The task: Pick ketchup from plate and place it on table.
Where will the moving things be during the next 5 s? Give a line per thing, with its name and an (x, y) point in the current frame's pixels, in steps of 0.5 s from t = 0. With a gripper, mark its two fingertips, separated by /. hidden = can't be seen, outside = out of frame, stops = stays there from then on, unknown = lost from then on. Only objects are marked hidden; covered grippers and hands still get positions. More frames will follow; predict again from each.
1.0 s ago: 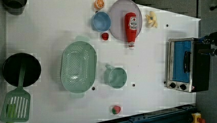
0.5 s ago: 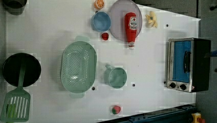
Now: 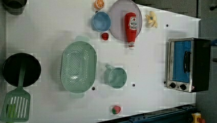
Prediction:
red ketchup bottle: (131, 29) (131, 29) (131, 29) (131, 29) (131, 29) (132, 27) (135, 25) (156, 27) (190, 36) (178, 55) (154, 67)
robot gripper: (208, 45)/(213, 60) (166, 38)/(176, 50) (144, 32)/(155, 39) (131, 28)/(142, 32) (125, 30)/(137, 32) (126, 28)/(137, 29) (129, 25)/(140, 27) (150, 28)/(161, 28) (182, 35)/(194, 35) (171, 54)/(182, 54) (148, 66)/(158, 68)

